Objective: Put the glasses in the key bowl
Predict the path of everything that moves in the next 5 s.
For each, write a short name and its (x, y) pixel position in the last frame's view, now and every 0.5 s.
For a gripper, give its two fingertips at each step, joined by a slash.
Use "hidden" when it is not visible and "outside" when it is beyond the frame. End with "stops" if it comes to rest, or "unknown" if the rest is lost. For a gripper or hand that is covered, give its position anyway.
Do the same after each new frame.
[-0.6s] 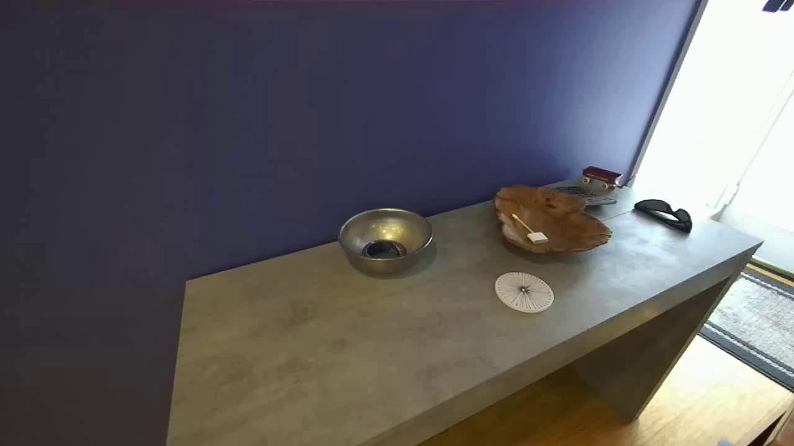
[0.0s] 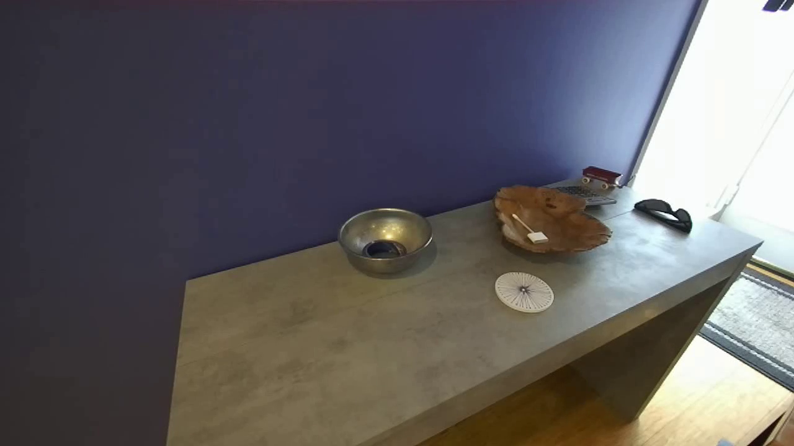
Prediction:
gripper: (783, 10)/(770, 12) (758, 50)/(737, 54) (729, 158)/(712, 170) (724, 177)/(707, 190) (700, 178)/(671, 188) (719, 206)/(683, 213) (733, 195)/(693, 199) (730, 181)/(693, 185) (696, 175)/(665, 181) (697, 187)/(665, 195) (701, 198)/(667, 205)

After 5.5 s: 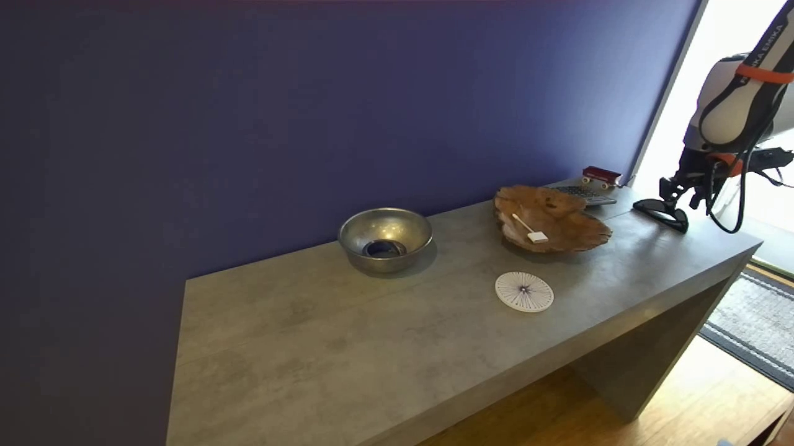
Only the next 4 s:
black sunglasses: (660, 214) (671, 213) (662, 191) (644, 153) (612, 146) (592, 149) (563, 169) (544, 196) (543, 202)
gripper: (691, 207)/(669, 211) (689, 215)/(684, 216) (683, 196)/(678, 197) (654, 153)/(651, 155) (626, 148)/(624, 150) (594, 146)/(592, 149) (567, 168)/(567, 172) (549, 194)/(548, 197) (548, 195)/(544, 203)

